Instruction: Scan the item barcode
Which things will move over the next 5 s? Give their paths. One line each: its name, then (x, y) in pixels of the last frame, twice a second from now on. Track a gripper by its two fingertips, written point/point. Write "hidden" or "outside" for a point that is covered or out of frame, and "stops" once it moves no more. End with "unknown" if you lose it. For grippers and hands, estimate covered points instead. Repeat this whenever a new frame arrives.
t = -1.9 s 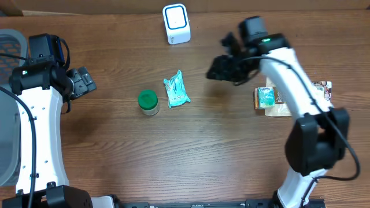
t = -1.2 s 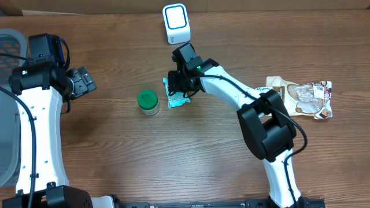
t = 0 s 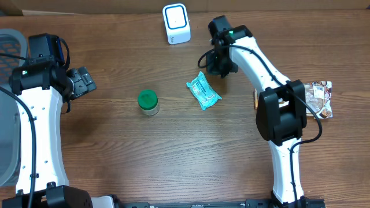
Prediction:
teal wipes packet: (203, 91) (198, 99) (196, 105) (196, 105) (184, 106) (210, 98) hidden hidden (216, 104) stops
robot's right gripper: (215, 72)/(216, 72) (194, 88)/(195, 88) (192, 85)/(200, 84) (207, 101)/(218, 101) (196, 105)/(197, 105) (222, 96)/(222, 96) (249, 86)/(249, 86) (230, 95)/(233, 94) (196, 113)/(207, 108) (229, 86)/(241, 85) (222, 94)/(235, 90)

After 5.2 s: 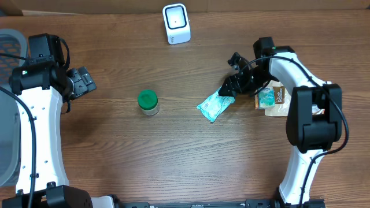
teal wipes packet: (216, 104) (209, 112) (205, 103) (212, 59) (203, 61) (185, 3) (181, 5) (181, 6) (179, 7) (188, 14) (237, 50)
robot's right gripper: (219, 94)/(230, 91) (215, 107)/(217, 106) (210, 105)/(211, 105) (222, 57)/(223, 57) (211, 59)/(212, 59) outside outside (180, 4)/(180, 3) (181, 5)/(181, 4) (180, 5)/(181, 4) (259, 53)/(261, 53)

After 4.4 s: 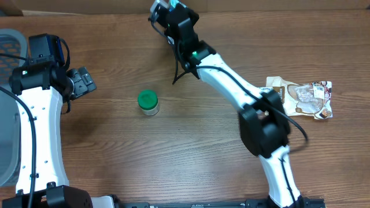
teal wipes packet: (178, 7) (227, 43) (276, 79) (295, 95) (292, 98) stops
white jar with green lid: (149, 102) (149, 102) (149, 102) (149, 102) (149, 102) (149, 102) hidden hidden hidden (137, 102) (134, 102)
small teal tissue pack: (266, 97) (266, 97) (266, 97) (256, 98) (239, 99) stops
robot's right gripper: (178, 6)/(179, 6) (243, 43)/(244, 43) (306, 84)/(307, 84) (298, 86)/(311, 98) (214, 46)/(234, 47) (143, 87)/(165, 77) (136, 109)/(151, 91) (141, 106)/(155, 86) (143, 106)/(157, 91) (133, 111)/(149, 96) (123, 96)/(145, 87)

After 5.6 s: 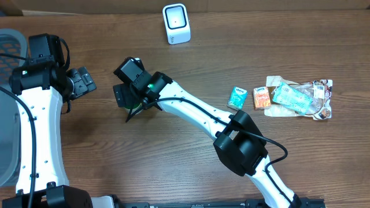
white jar with green lid: (133, 102) hidden hidden hidden (181, 88) (182, 89) (184, 86) (185, 87) (186, 89) (188, 91) (190, 91)
robot's right gripper: (120, 96)/(145, 89) (121, 105)/(142, 98) (127, 102)/(145, 96) (160, 93)/(177, 92) (169, 92)/(193, 89) (171, 95)/(188, 76) (178, 87)/(190, 76) (177, 87)/(195, 86) (173, 86)/(197, 84) (180, 92)/(198, 90) (181, 92)/(200, 90)

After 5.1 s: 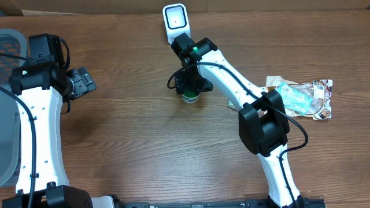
white jar with green lid: (190, 91) (190, 91) (190, 91) (190, 91) (190, 91) (190, 91) (190, 91) (190, 91) (190, 91) (185, 85) (175, 72)
robot's right gripper: (182, 92)/(201, 90) (182, 89)/(198, 86) (182, 90)/(200, 87) (181, 92)/(202, 88) (181, 91)/(201, 88) (180, 90)/(200, 87) (180, 89)/(200, 86) (181, 90)/(200, 87) (183, 93)/(199, 90) (165, 90)/(178, 84) (176, 72)/(179, 68)

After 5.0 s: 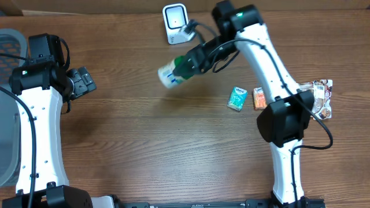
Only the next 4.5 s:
white jar with green lid: (175, 72) (182, 58) (176, 66) (178, 43) (179, 20) (181, 2) hidden hidden hidden (214, 90)
robot's right gripper: (176, 72)/(179, 68) (185, 60)/(186, 55) (172, 71)/(181, 60) (174, 30)/(183, 14) (178, 1)/outside (180, 10)/outside (180, 10)/outside (181, 23)/(191, 7) (191, 64)/(206, 57) (212, 90)/(227, 85)

